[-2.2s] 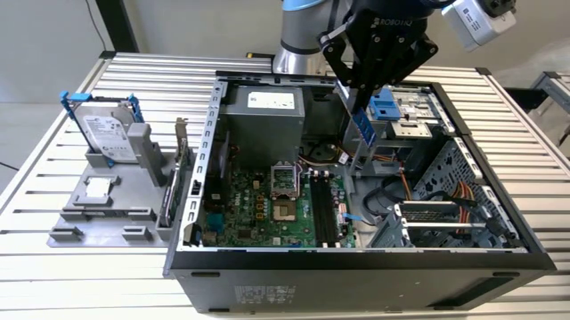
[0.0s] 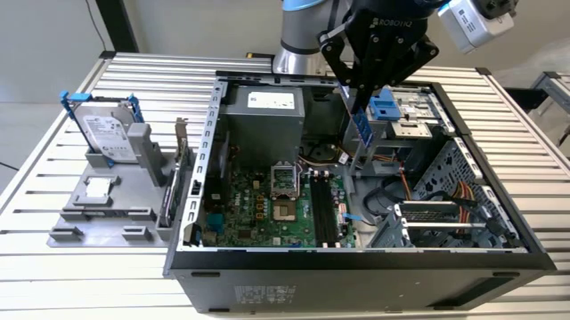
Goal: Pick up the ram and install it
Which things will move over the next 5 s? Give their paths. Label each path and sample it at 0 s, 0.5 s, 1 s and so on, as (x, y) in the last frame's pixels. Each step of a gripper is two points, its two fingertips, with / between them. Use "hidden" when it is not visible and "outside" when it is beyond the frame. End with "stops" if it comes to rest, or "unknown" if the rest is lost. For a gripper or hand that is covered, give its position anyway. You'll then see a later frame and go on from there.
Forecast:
blue RAM stick: (354, 111) (356, 111) (357, 112) (358, 112) (359, 112) (360, 112) (360, 112) (361, 113) (363, 113) stops
gripper: (356, 109)/(356, 109) (356, 109)/(356, 109) (356, 110)/(356, 110) (358, 110)/(358, 110) (360, 110)/(360, 110) (361, 110)/(361, 110) (361, 110)/(361, 110) (361, 110)/(361, 110) (363, 111)/(363, 111) stops

